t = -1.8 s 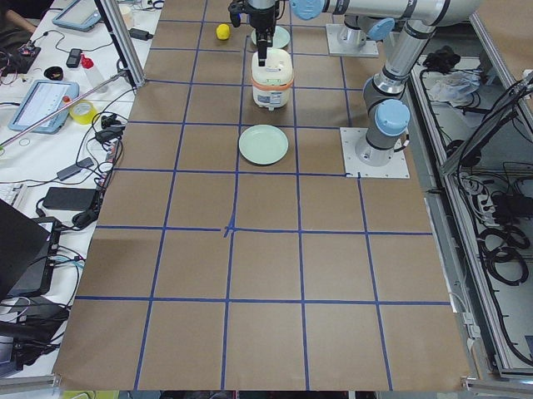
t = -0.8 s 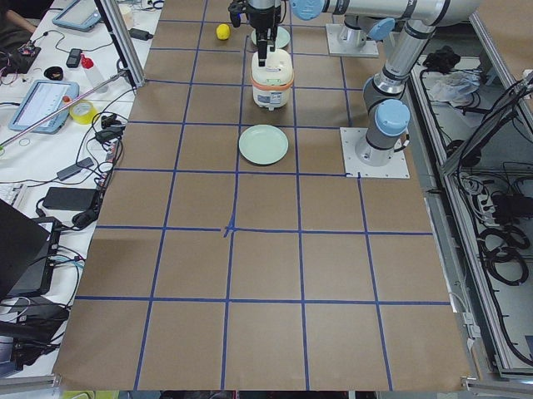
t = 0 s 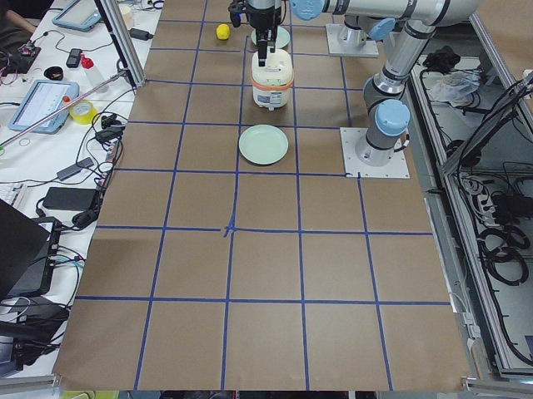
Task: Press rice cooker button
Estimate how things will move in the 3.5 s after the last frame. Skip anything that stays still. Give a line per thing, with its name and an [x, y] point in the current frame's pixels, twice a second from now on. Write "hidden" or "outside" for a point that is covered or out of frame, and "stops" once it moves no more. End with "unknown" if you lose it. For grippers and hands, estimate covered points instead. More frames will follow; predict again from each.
white rice cooker lid: [272, 66] [272, 66] [272, 66] [272, 63] [272, 60] [272, 57] [273, 55] [274, 52]

